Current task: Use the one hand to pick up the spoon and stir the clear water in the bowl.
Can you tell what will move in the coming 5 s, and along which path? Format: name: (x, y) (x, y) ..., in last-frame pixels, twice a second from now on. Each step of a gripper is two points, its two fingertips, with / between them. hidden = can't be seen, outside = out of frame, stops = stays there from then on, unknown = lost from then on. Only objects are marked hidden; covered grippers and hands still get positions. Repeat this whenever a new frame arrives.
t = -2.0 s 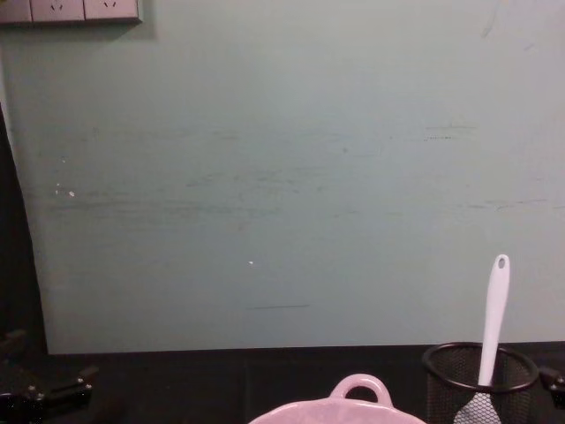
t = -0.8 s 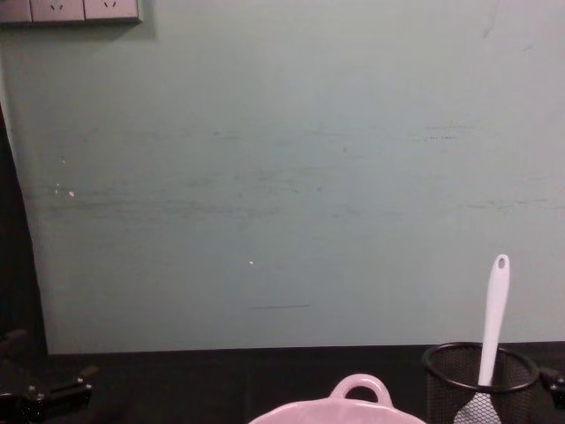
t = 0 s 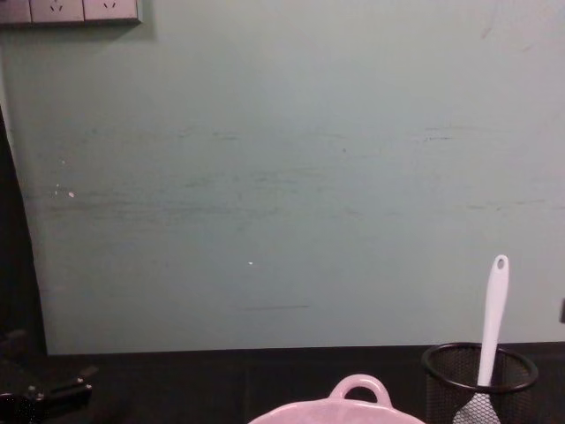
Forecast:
white silicone spatula: (486, 371) (486, 371) (486, 370) (486, 370) (486, 369) (497, 352) (491, 283) (491, 235) (491, 239) stops
robot's right gripper: outside (501, 296)/(544, 323) (471, 266)/(503, 296) (474, 267)/(498, 291) (489, 283)/(498, 291) (499, 268)/(504, 269) (493, 203)/(499, 202) (496, 149)/(502, 149) (496, 154)/(501, 153) stops

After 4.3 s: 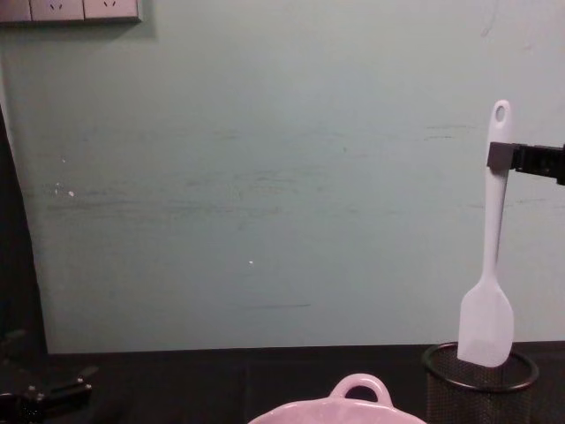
white silicone spatula: (491, 240) (491, 241) (491, 241) (491, 241) (491, 241) (468, 238) (423, 273) (374, 334) (332, 373) (318, 363) (343, 346)
robot's right gripper: (496, 154)/(501, 154) (496, 155)/(501, 154) (496, 155)/(501, 154) (496, 155)/(501, 154) (496, 155)/(501, 154) (490, 151)/(495, 151) (414, 170)/(419, 170) (373, 265)/(378, 262) (333, 292)/(339, 288) (296, 279)/(303, 276) (354, 262)/(360, 260)

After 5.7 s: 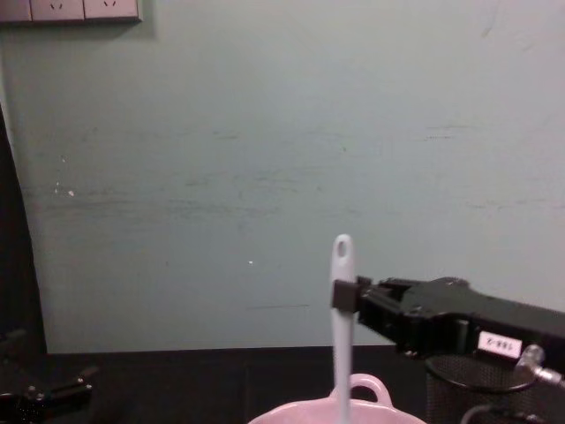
white silicone spatula: (343, 378) (291, 375) (332, 353) (336, 350) (314, 359) (306, 362) (359, 343) (336, 374) (326, 381) (344, 367) (358, 365)
robot's right gripper: (337, 292)/(344, 288) (289, 290)/(296, 287) (332, 275)/(339, 273) (356, 277)/(363, 273) (304, 288)/(311, 285) (308, 284)/(315, 282) (363, 267)/(370, 266) (345, 292)/(352, 289) (305, 300)/(313, 297) (321, 284)/(328, 282) (375, 285)/(382, 282)

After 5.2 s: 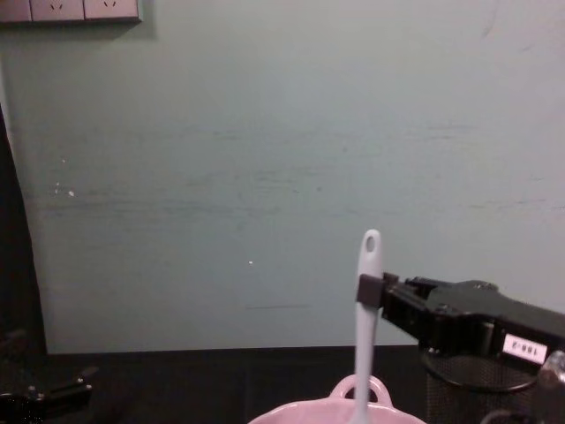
white silicone spatula: (363, 367) (300, 389) (330, 383) (360, 377) (328, 376) (282, 375) (326, 361) (348, 372) (314, 388) (279, 382) (319, 365)
robot's right gripper: (366, 285)/(373, 282) (300, 306)/(307, 302) (313, 288)/(320, 286) (368, 289)/(374, 286) (317, 308)/(324, 304) (280, 291)/(287, 288) (327, 280)/(335, 277) (358, 286)/(365, 283) (298, 315)/(306, 311) (267, 305)/(276, 301) (329, 278)/(336, 276)

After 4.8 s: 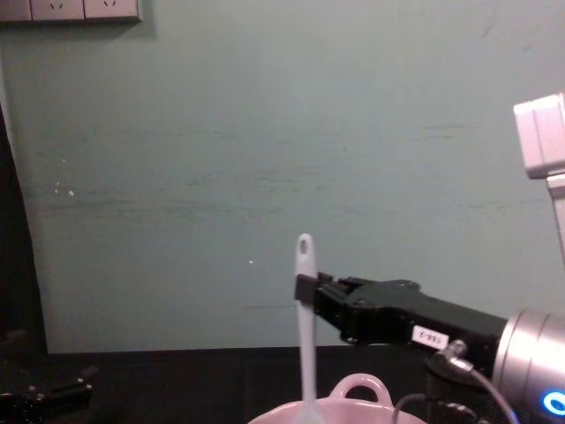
white silicone spatula: (308, 362) (336, 368) (317, 377) (313, 334) (359, 258) (408, 224) (443, 249) (477, 275) (491, 319) (495, 338) (489, 349)
robot's right gripper: (299, 285)/(306, 282) (352, 285)/(359, 282) (309, 302)/(316, 298) (303, 259)/(311, 256) (363, 154)/(370, 153) (425, 119)/(431, 120) (474, 131)/(480, 131) (480, 184)/(486, 184) (499, 234)/(504, 235) (507, 256)/(512, 258) (503, 265)/(508, 267)

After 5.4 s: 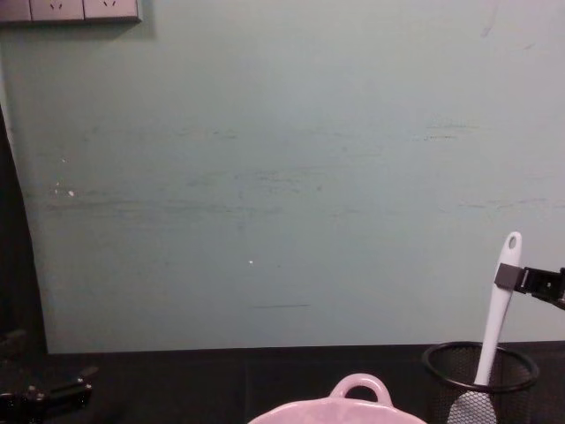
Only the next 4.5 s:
white silicone spatula: (485, 358) (496, 368) stops
robot's right gripper: (502, 273)/(507, 275) (496, 286)/(515, 296) (498, 297)/(536, 316) (563, 295)/outside outside (547, 370)/outside (548, 394)/outside stops

